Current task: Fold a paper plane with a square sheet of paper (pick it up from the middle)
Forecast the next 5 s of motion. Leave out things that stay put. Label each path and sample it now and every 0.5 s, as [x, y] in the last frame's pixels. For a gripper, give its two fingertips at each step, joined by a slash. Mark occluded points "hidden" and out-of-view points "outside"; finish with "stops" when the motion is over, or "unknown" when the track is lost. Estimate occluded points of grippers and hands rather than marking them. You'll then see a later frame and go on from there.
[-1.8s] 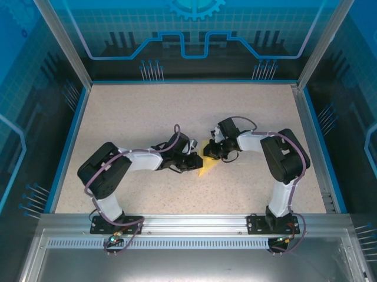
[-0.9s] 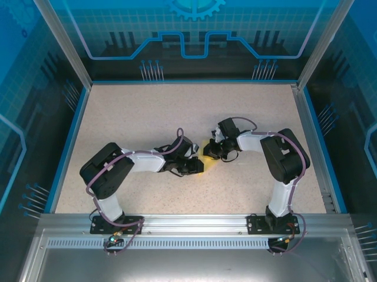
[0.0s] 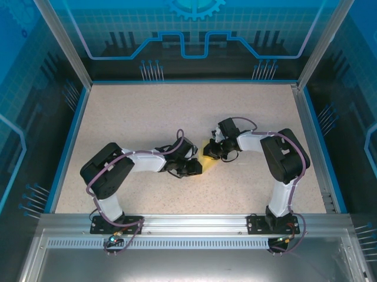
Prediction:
folded yellow paper: [208, 156] [208, 156] [208, 156] [208, 156] [208, 156] [208, 156] [207, 156] [208, 154] [213, 144] [211, 148] [207, 153]
robot's left gripper: [198, 173]/[201, 173] [199, 172]/[202, 172] [198, 175]/[201, 174] [202, 165]/[204, 165] [199, 172]/[200, 172] [200, 172]/[200, 172] [200, 172]/[200, 172] [199, 172]/[200, 172] [199, 173]/[199, 173] [200, 168]/[201, 168] [200, 168]/[200, 168]
robot's right gripper: [204, 155]/[205, 156] [204, 156]/[205, 156] [204, 156]/[205, 156] [204, 156]/[205, 156] [204, 155]/[205, 155] [204, 161]/[204, 161] [201, 166]/[201, 166] [202, 163]/[202, 163] [210, 150]/[210, 150] [202, 162]/[202, 162] [202, 162]/[202, 162]

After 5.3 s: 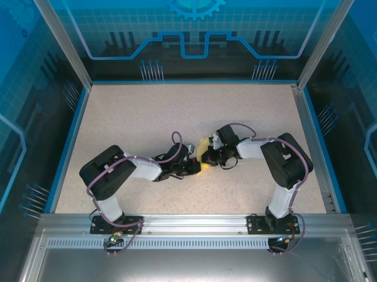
robot's left gripper: [200, 168]/[200, 168] [200, 168]/[201, 168] [198, 176]/[198, 176] [199, 171]/[199, 171] [200, 170]/[200, 170] [200, 171]/[200, 171] [199, 172]/[199, 172] [197, 172]/[199, 172] [184, 159]/[192, 156] [196, 156]/[200, 155] [198, 153]/[199, 153]
robot's right gripper: [201, 163]/[201, 163] [201, 163]/[201, 163] [201, 164]/[201, 164] [201, 164]/[201, 164] [201, 164]/[201, 164] [201, 163]/[201, 163] [209, 153]/[209, 153] [212, 140]/[215, 141] [209, 144]/[216, 148] [210, 146]/[218, 150] [212, 146]/[223, 151]

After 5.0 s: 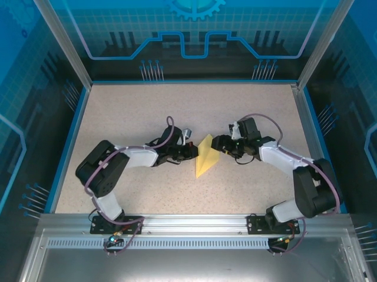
folded yellow paper: [206, 155] [177, 142] [178, 143] [172, 138] [162, 132] [167, 141] [170, 147] [171, 147] [171, 149] [173, 149] [181, 155]
robot's left gripper: [198, 153]/[199, 153] [177, 139]/[178, 139] [174, 143]/[175, 143] [181, 143]/[182, 143] [161, 134]/[161, 134] [170, 142]/[170, 142] [184, 148]/[193, 151] [151, 144]/[164, 140] [130, 155]/[142, 146] [132, 157]/[144, 148] [139, 156]/[150, 147]
robot's right gripper: [212, 146]/[223, 151] [219, 145]/[234, 151] [226, 149]/[242, 156] [229, 152]/[245, 159] [228, 153]/[243, 160] [228, 153]/[244, 160] [228, 154]/[244, 161] [195, 150]/[210, 151] [155, 158]/[163, 157] [163, 160]/[172, 159] [174, 168]/[182, 166]

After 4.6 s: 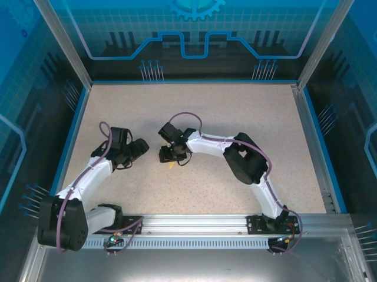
folded yellow paper: [173, 149] [183, 156] [189, 161] [189, 161] [189, 161] [189, 161] [188, 159] [188, 158] [188, 157] stops
robot's left gripper: [133, 156]/[145, 147] [143, 157]/[153, 148] [177, 157]/[181, 155] [183, 155]/[185, 154] [183, 156]/[185, 155] [182, 156]/[186, 155] [174, 159]/[182, 154] [176, 161]/[182, 157] [181, 158]/[182, 158] [184, 154]/[184, 154] [185, 152]/[186, 152]
robot's right gripper: [164, 160]/[172, 159] [181, 171]/[187, 169] [192, 175]/[195, 173] [195, 170]/[198, 168] [192, 166]/[196, 165] [193, 165]/[197, 165] [193, 163]/[197, 163] [193, 162]/[196, 163] [192, 162]/[196, 162] [197, 158]/[204, 155] [190, 165]/[196, 159]

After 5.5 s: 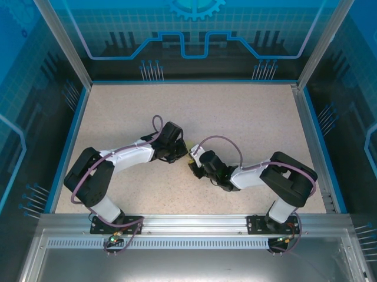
robot's left gripper: [185, 153]/[185, 153] [178, 150]/[182, 146] [181, 152]/[183, 151] [182, 152]/[183, 151] [170, 145]/[177, 139] [170, 150]/[176, 146] [181, 151]/[186, 148] [182, 152]/[187, 149] [184, 155]/[188, 152] stops

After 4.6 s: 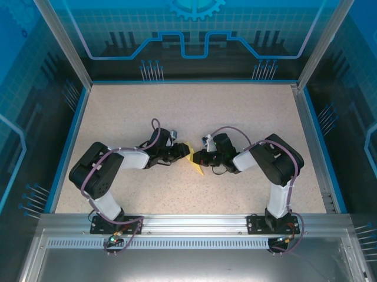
robot's right gripper: [192, 159]/[192, 159] [192, 158]/[192, 158] [191, 158]/[192, 158] [196, 159]/[197, 159] [197, 165]/[198, 165] [198, 167]/[200, 167] [198, 164]/[200, 164] [198, 162]/[199, 162] [199, 166]/[199, 166] [200, 167]/[200, 167] [194, 161]/[195, 161]

